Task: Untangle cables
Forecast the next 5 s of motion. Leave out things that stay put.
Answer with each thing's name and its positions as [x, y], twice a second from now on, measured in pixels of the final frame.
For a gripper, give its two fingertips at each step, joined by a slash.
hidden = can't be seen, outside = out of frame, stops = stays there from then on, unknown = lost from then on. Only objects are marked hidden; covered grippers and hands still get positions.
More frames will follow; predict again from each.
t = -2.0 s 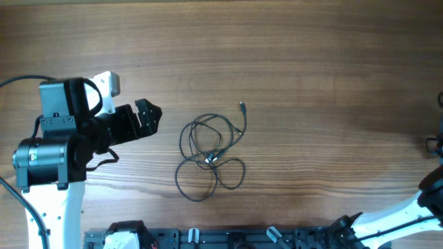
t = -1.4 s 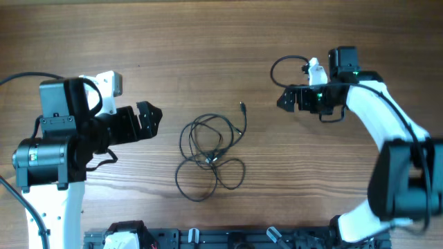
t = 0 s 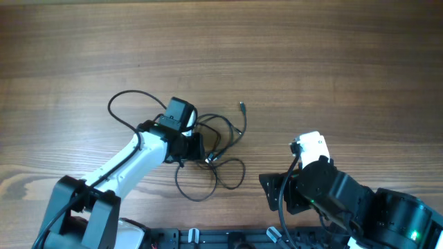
thin black cable: [208, 166] [209, 167] [197, 122] [152, 116] [149, 123] [282, 119] [343, 118] [377, 119] [409, 133] [403, 140] [401, 142]
thicker black cable: [213, 138] [213, 138] [216, 136] [215, 142] [215, 145] [218, 151] [218, 154] stops
robot's left gripper: [190, 152]/[204, 151] [198, 151]/[198, 151] [196, 92]/[196, 92] [106, 82]/[107, 82] [102, 94]/[102, 94] [87, 126]/[136, 119] [116, 142]/[157, 142] [115, 146]/[159, 146] [116, 146]/[160, 146] [126, 144]/[168, 144] [129, 147]/[171, 147]
robot's right gripper: [261, 177]/[298, 166] [263, 182]/[301, 171] [269, 180]/[309, 171] [206, 174]/[236, 150] [180, 138]/[181, 138] [297, 66]/[297, 66] [400, 76]/[400, 76] [415, 59]/[415, 59] outside [438, 144]/[435, 176] [357, 135]/[357, 137]

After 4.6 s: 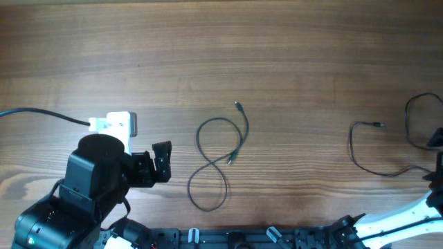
thin black cable: [401, 142] [401, 142] [401, 142] [401, 135] [405, 89] [405, 89] [405, 89] [405, 89] [407, 92] [413, 102] [413, 102]
robot's left gripper: [127, 145]/[169, 144] [128, 148]/[170, 148] [128, 149]/[170, 149] [128, 150]/[170, 150] [128, 150]/[170, 150] [134, 147]/[175, 147] stops
robot's right gripper: [430, 147]/[427, 178] [343, 129]/[344, 129] [343, 165]/[343, 166] [377, 170]/[377, 172] [412, 103]/[417, 115] [369, 73]/[389, 90] [350, 66]/[363, 71] [352, 82]/[369, 89] [364, 82]/[365, 82] outside [398, 93]/[407, 120]

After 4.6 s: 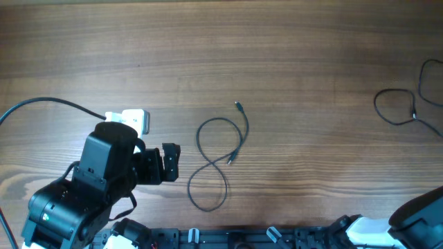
thin black cable: [413, 102] [413, 102] [413, 101] [413, 100] [412, 97] [421, 104] [427, 108] stops
robot's left gripper: [137, 149]/[178, 149] [137, 149]/[178, 149] [137, 149]/[178, 149] [137, 149]/[178, 149] [137, 149]/[178, 149] [137, 149]/[178, 149] [138, 145]/[179, 146] [141, 139]/[181, 139] [126, 159]/[168, 158] [68, 138]/[105, 113] [78, 138]/[111, 113]
robot's right gripper: outside [389, 103]/[396, 127] [393, 112]/[396, 121] [395, 110]/[398, 130] [405, 105]/[408, 119] [427, 118]/[427, 118] outside [368, 73]/[387, 101] [225, 166]/[252, 152] [198, 176]/[229, 175] [197, 182]/[219, 184]

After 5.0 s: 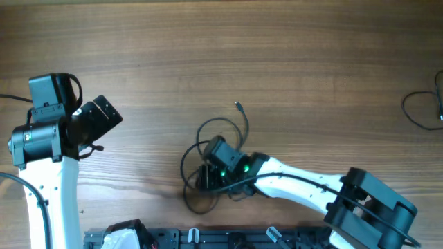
thicker black cable: [217, 158] [225, 145] [334, 73] [355, 83] [376, 92] [387, 107] [395, 122] [404, 137] stops
robot's left gripper: [79, 138]/[111, 113] [82, 141]/[115, 116] [93, 141]/[125, 118] [102, 144]/[134, 124] [103, 146]/[135, 125] stops
robot's right gripper: [197, 185]/[217, 186] [225, 153]/[226, 153] outside outside [404, 87]/[410, 120] [348, 91]/[375, 101] [370, 102]/[382, 130] [412, 123]/[413, 154] [385, 95]/[400, 127] [390, 134]/[393, 162] [393, 139]/[397, 166]

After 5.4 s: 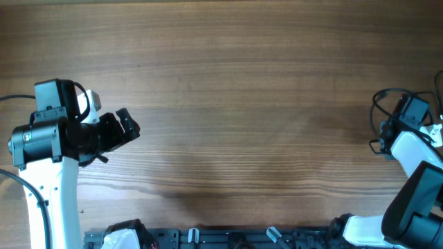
thicker black cable: [404, 137] [427, 134] [431, 151] stops
robot's left gripper: [105, 146]/[138, 127] [105, 146]/[138, 127] [107, 145]/[140, 127] [105, 149]/[141, 136] [101, 156]/[140, 146] [101, 157]/[140, 146] [101, 156]/[140, 146] [101, 156]/[140, 146] [101, 156]/[140, 146] [100, 158]/[139, 148] [100, 220]/[143, 216]
robot's right gripper: [399, 141]/[399, 141] outside [416, 65]/[428, 94] [286, 108]/[313, 102] [322, 196]/[361, 177] [395, 244]/outside [381, 142]/[416, 148] [316, 128]/[351, 121] [309, 133]/[340, 128] stops

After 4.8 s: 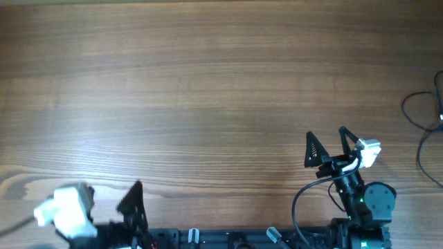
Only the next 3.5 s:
robot's left gripper: [95, 186]/[139, 181] [110, 228]/[150, 223] [143, 142]/[176, 160] [118, 132]/[146, 127] [120, 132]/[155, 132] stops

